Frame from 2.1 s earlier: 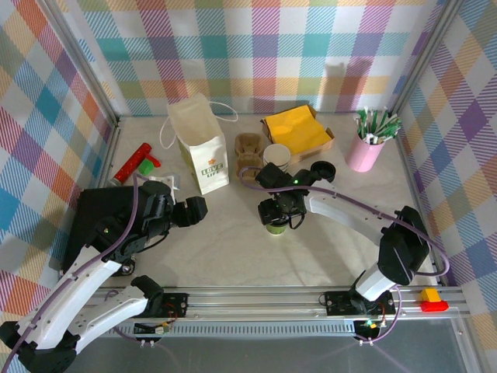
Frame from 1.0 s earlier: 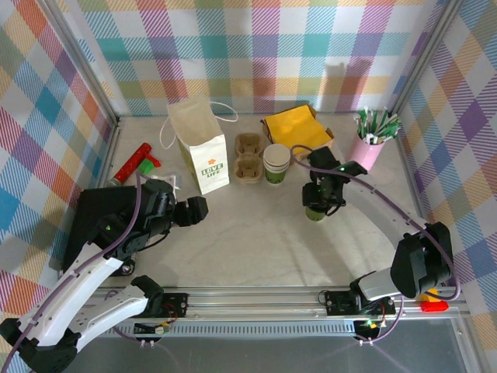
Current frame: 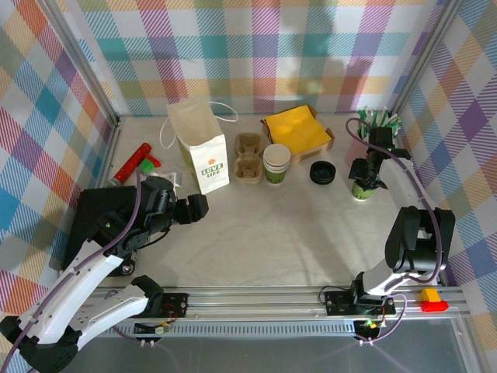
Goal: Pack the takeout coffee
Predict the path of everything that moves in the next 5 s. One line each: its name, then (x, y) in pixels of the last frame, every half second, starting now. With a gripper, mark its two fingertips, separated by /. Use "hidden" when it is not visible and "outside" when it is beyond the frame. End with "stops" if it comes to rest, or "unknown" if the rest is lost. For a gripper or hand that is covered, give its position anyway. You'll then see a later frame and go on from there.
white printed paper bag: (200, 146) (200, 146) (200, 146) (197, 144) (193, 141) (189, 138) stops
robot's left gripper: (182, 204)/(203, 201) (185, 204)/(206, 201) (211, 193)/(229, 190) (212, 174)/(229, 171) (200, 170)/(216, 167) (229, 186)/(244, 184) (230, 170)/(244, 168) (232, 168)/(240, 167) (234, 167)/(239, 167) stops
robot's right gripper: (358, 176)/(380, 181) (357, 172)/(383, 179) (347, 153)/(370, 162) (323, 171)/(339, 181) (322, 173)/(337, 182) (322, 175)/(337, 184) (321, 178)/(337, 187) stops

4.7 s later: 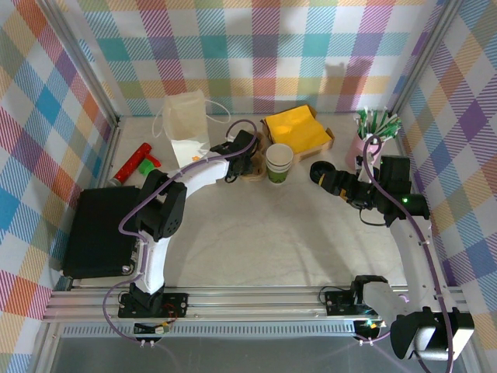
brown pulp cup carrier: (252, 156) (251, 161) (250, 166) (248, 169) (245, 169) (242, 173) (239, 185) (238, 191) (238, 192) (239, 193) (248, 196)
brown pulp cup carrier stack: (252, 159) (251, 164) (249, 170) (246, 175) (238, 177) stops
robot's left gripper: (236, 166)/(239, 166) (238, 165)/(238, 165) (235, 168)/(235, 168) (235, 174)/(235, 174) (232, 172)/(232, 172) (225, 175)/(225, 175) (219, 191)/(219, 191) (220, 192)/(220, 192) (220, 192)/(220, 192) (219, 190)/(221, 190) (171, 144)/(192, 138)
robot's right gripper: (321, 182)/(336, 191) (321, 182)/(336, 191) (321, 182)/(336, 191) (321, 182)/(336, 190) (314, 184)/(329, 193) (284, 193)/(299, 197) (245, 184)/(261, 171) (237, 199)/(250, 181) (236, 200)/(246, 186) (237, 197)/(244, 187) (247, 197)/(254, 188)

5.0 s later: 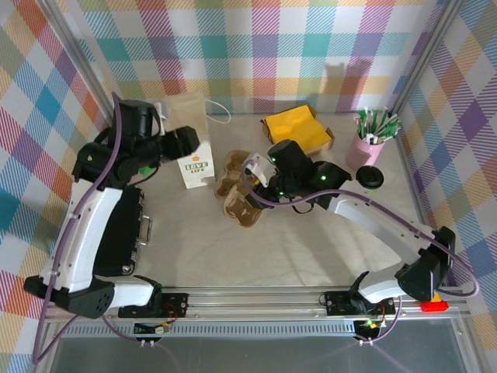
white printed paper bag: (190, 141) (190, 141) (189, 141) (200, 145) (216, 157) (253, 205) (268, 223) (271, 223) (272, 223) (273, 224) (276, 223)
brown pulp cup carrier: (248, 196) (262, 203) (269, 203) (285, 198) (299, 194) (310, 191) (285, 200) (277, 206) stops
robot's left gripper: (172, 145)/(193, 139) (153, 138)/(168, 133) (165, 130)/(167, 130) (159, 118)/(159, 118) (189, 157)/(189, 157) (235, 196)/(235, 196) (246, 204)/(246, 204) (248, 203)/(248, 203) (252, 206)/(252, 206) (252, 207)/(253, 207) (248, 203)/(251, 206)
robot's right gripper: (247, 197)/(254, 188) (260, 202)/(267, 193) (266, 204)/(273, 195) (281, 205)/(289, 195) (296, 197)/(305, 186) (314, 194)/(322, 183) (275, 201)/(282, 194) (272, 209)/(279, 205) (277, 210)/(286, 206) (281, 205)/(290, 201) (283, 207)/(291, 203)

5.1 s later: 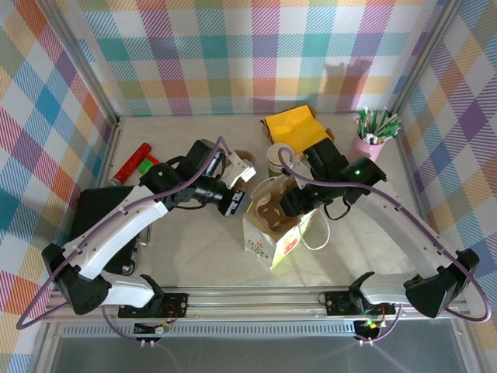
white printed paper bag: (277, 223) (276, 224) (274, 223) (272, 219) (270, 218) (269, 218) (269, 216) (269, 209) stops
brown pulp cup carrier: (281, 206) (280, 214) (277, 217) (275, 219) (273, 218) (273, 218) (272, 216) (271, 212) stops
robot's left gripper: (249, 202)/(251, 205) (249, 202)/(253, 206) (253, 204)/(253, 204) (245, 200)/(245, 200) (245, 199)/(245, 199) (246, 199)/(246, 199) (245, 198)/(245, 198) (243, 198)/(243, 198) (229, 197)/(240, 196) (254, 177)/(261, 180) (271, 190)/(276, 193)
robot's right gripper: (283, 209)/(291, 203) (283, 218)/(291, 211) (282, 220)/(290, 212) (281, 225)/(289, 217) (278, 226)/(287, 218) (275, 230)/(285, 220) (269, 219)/(287, 202) (274, 200)/(297, 189) (293, 196)/(317, 197) (292, 190)/(309, 194) (289, 190)/(302, 193)

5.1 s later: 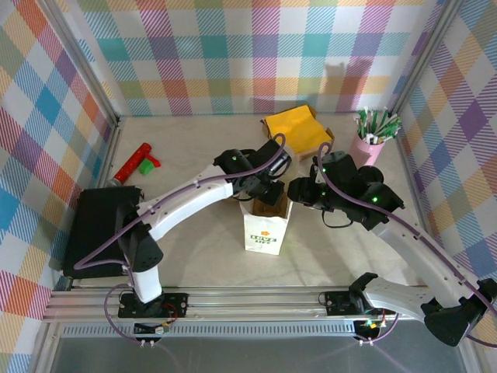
brown pulp cup carrier: (269, 211) (268, 213) (267, 215) (266, 217) (262, 221) (262, 221) (262, 223) (262, 224) stops
robot's left gripper: (271, 193)/(276, 195) (267, 198)/(270, 199) (268, 204)/(269, 204) (264, 213)/(264, 213) (261, 218)/(261, 218) (260, 218)/(260, 218) (261, 222)/(261, 222) (262, 223)/(263, 223) (265, 224)/(265, 224) stops
robot's right gripper: (290, 190)/(302, 193) (291, 189)/(299, 192) (288, 189)/(293, 191) (291, 190)/(293, 191) (288, 194)/(289, 194) (290, 194)/(291, 194) (292, 195)/(293, 195) stops

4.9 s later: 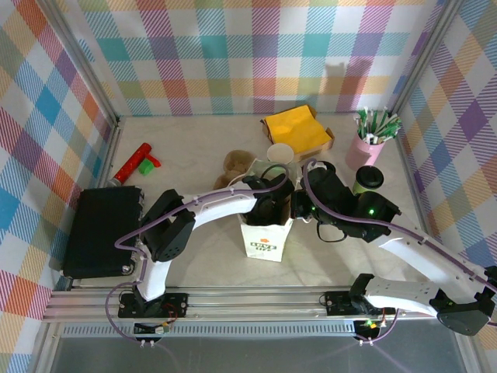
white printed paper bag: (267, 213) (268, 213) (266, 213) (253, 216) (252, 217) (257, 219) (262, 227) (260, 231) (254, 234) (255, 231) (260, 233)
brown pulp cup carrier: (266, 226) (266, 225) (261, 225) (253, 225) (252, 225) (255, 224) (259, 224) (257, 221) (249, 224) (258, 228) (262, 238)
robot's left gripper: (268, 226)/(268, 226) (272, 218)/(273, 218) (273, 211)/(276, 211) (268, 193)/(275, 193) (210, 175)/(219, 174) (186, 190)/(195, 188) (187, 187)/(195, 186) (190, 186)/(199, 185) (193, 184)/(201, 184) (204, 188)/(210, 187) (253, 199)/(256, 200)
robot's right gripper: (293, 198)/(294, 198) (294, 198)/(295, 198) (293, 197)/(296, 197) (292, 185)/(305, 186) (277, 180)/(292, 181) (277, 178)/(278, 178) (278, 189)/(278, 189) (273, 194)/(274, 194) (270, 199)/(270, 199) (269, 193)/(270, 193) (284, 193)/(284, 193)

